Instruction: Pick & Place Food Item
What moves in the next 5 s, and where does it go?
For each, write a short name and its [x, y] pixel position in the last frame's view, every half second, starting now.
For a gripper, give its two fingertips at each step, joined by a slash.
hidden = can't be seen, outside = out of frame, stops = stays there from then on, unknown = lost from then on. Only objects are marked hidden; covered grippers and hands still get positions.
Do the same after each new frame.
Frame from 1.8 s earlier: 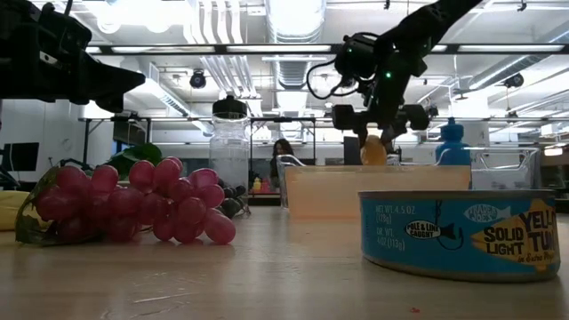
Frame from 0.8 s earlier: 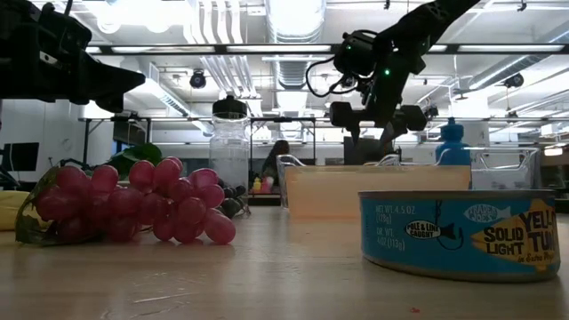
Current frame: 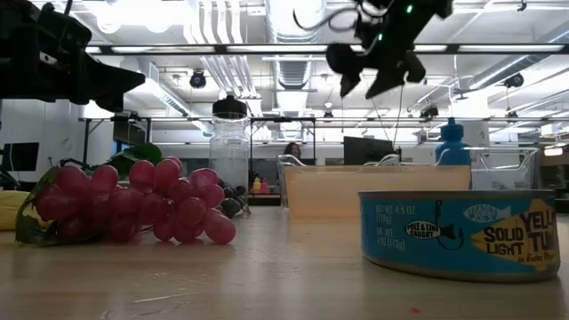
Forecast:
robot's left gripper: [143, 80]/[143, 80] [143, 72]/[143, 72] [142, 53]/[142, 53] [154, 50]/[154, 50] [155, 26]/[154, 25] [153, 27]/[153, 26] [153, 27]/[153, 27] [152, 33]/[151, 33] [149, 42]/[148, 41] stops
robot's right gripper: [342, 95]/[364, 97] [341, 48]/[355, 54] [347, 37]/[353, 41] [348, 44]/[348, 44] [361, 71]/[361, 71] [377, 87]/[377, 87] [378, 89]/[378, 89] [377, 88]/[377, 88] [368, 59]/[368, 59] outside outside

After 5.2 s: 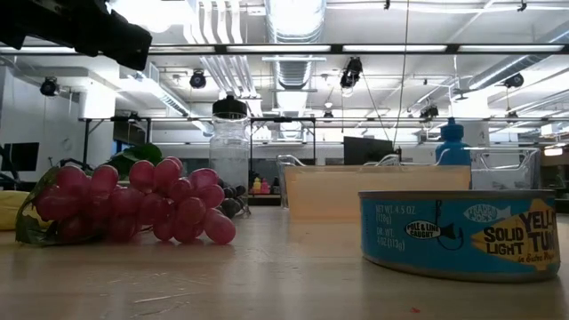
robot's left gripper: [149, 41]/[149, 41] [128, 24]/[127, 24] [128, 24]/[127, 24] [128, 24]/[127, 24] [128, 24]/[127, 24] [127, 25]/[126, 25] [127, 27]/[126, 26] [123, 37]/[122, 36] stops

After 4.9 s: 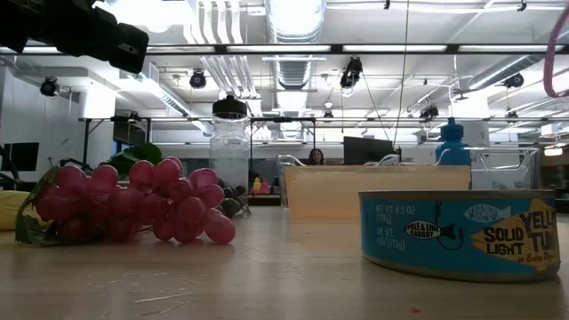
pink water bottle: hidden [462, 22] [401, 60] [407, 79] [416, 109] [413, 121] [416, 129] [417, 142] [414, 154] [413, 162] [413, 166]
robot's right gripper: outside outside outside/[418, 3] [415, 31]/[418, 33] [415, 68]/[419, 68] [407, 82]/[411, 82] [410, 86]/[414, 86] [410, 101]/[415, 101] [405, 114]/[409, 114] [406, 116]/[410, 116] [403, 116]/[413, 116]

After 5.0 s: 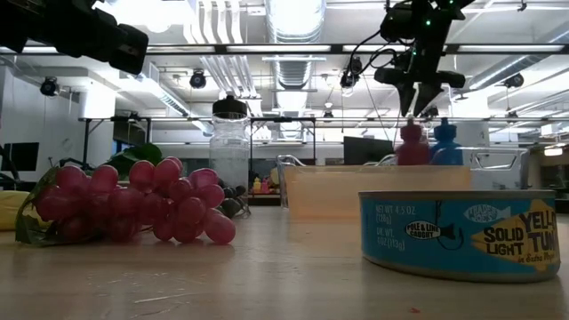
robot's right gripper: [403, 116]/[413, 116] [402, 109]/[415, 109] [392, 62]/[397, 64] [389, 17]/[389, 17] [423, 21]/[423, 22] [475, 71]/[475, 71] [469, 97]/[469, 97] [473, 162]/[473, 162] [474, 173]/[474, 173] [478, 191]/[478, 191] [472, 171]/[473, 171]

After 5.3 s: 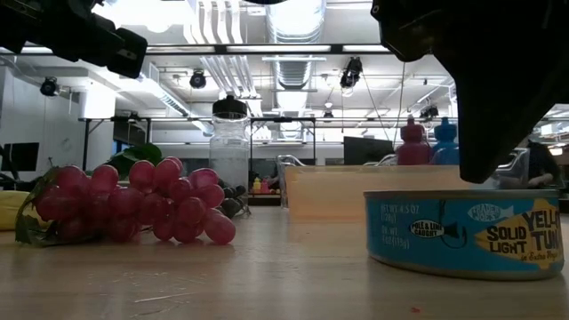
blue tuna can: [464, 233] [464, 233] [464, 233] [464, 233] [465, 226] [468, 199] [471, 181] [489, 174] [495, 172] [503, 173] [512, 174]
robot's right gripper: [473, 177]/[473, 177] [480, 177]/[480, 177] [476, 176]/[476, 176] [479, 186]/[479, 186] [483, 191]/[483, 191] [488, 194]/[488, 194] [495, 198]/[495, 198] [513, 217]/[513, 217] [527, 226]/[527, 226] [544, 223]/[544, 223] [548, 216]/[548, 216]

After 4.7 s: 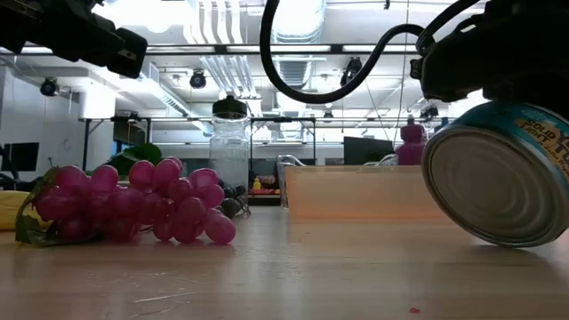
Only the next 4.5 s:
blue tuna can: [507, 173] [516, 174] [525, 175] [528, 175] [527, 175] [526, 175] [526, 175] [525, 175] [515, 175] [510, 176]
robot's right gripper: [545, 223]/[545, 223] [551, 211]/[551, 211] [566, 220]/[566, 220] [566, 221]/[566, 221] [566, 222]/[566, 222] [566, 223]/[566, 223] [565, 223]/[565, 223] [558, 222]/[558, 222] [554, 223]/[559, 222] [567, 228]/outside

